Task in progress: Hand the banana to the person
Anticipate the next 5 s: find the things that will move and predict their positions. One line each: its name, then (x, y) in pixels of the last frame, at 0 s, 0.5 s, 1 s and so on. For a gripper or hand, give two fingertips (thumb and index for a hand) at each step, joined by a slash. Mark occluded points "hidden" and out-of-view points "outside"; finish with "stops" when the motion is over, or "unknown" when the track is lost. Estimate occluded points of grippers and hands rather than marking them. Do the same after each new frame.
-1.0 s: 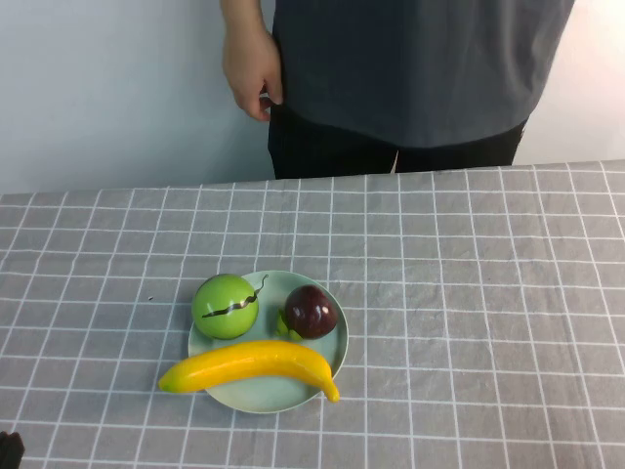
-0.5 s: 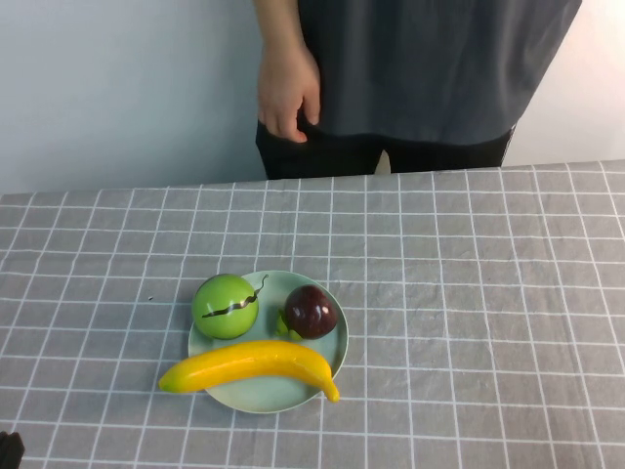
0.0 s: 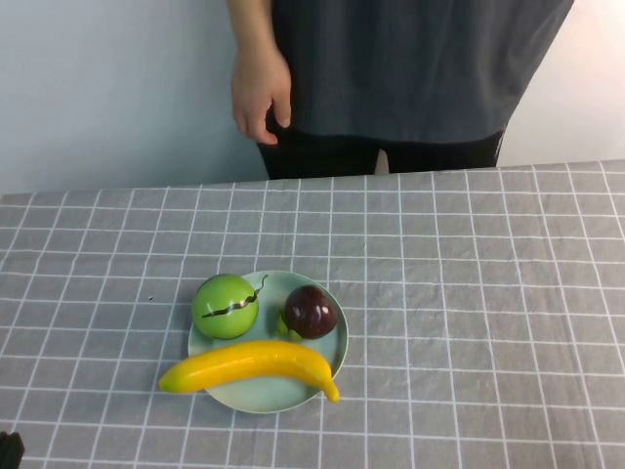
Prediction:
yellow banana: (251, 363) (251, 363) (251, 363) (251, 363) (251, 363) (251, 363) (250, 363) (249, 361) (247, 354) (244, 346) (253, 267)
dark purple mangosteen: (309, 313) (309, 313) (309, 313) (309, 313) (309, 313) (309, 313) (309, 313) (309, 314) (309, 320) (309, 326) (308, 332)
person's hand: (284, 124)/(273, 142) (308, 120)/(300, 136) (312, 117)/(302, 134) (315, 116)/(303, 133) (315, 115)/(303, 132) (315, 114)/(304, 132) (317, 113)/(305, 131) (319, 113)/(306, 132) (320, 117)/(307, 136) (321, 121)/(307, 140) (303, 104)/(300, 140)
robot's left gripper: outside outside outside outside (194, 390)/(194, 390) (217, 354)/(229, 394) (211, 364)/(217, 406) (217, 365)/(222, 406) (217, 377)/(221, 403) (202, 388)/(206, 414) (220, 308)/(232, 335)

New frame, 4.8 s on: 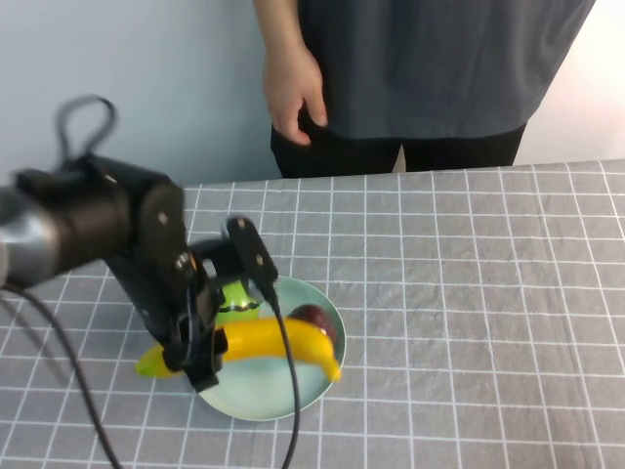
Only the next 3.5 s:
yellow banana: (243, 342) (267, 155) (273, 76) (272, 80) (275, 85) (273, 90) (256, 91) (257, 95)
person's hand: (322, 123)/(308, 143) (275, 76)/(287, 137) (269, 62)/(275, 115) (266, 68)/(271, 118) (271, 72)/(275, 123) (268, 75)/(276, 126) (241, 74)/(264, 123) (251, 68)/(270, 120)
robot's left gripper: (204, 362)/(212, 389) (233, 160)/(255, 188) (241, 130)/(264, 151) (211, 132)/(261, 173) (103, 188)/(105, 189) (21, 394)/(22, 394) (41, 402)/(41, 402) outside

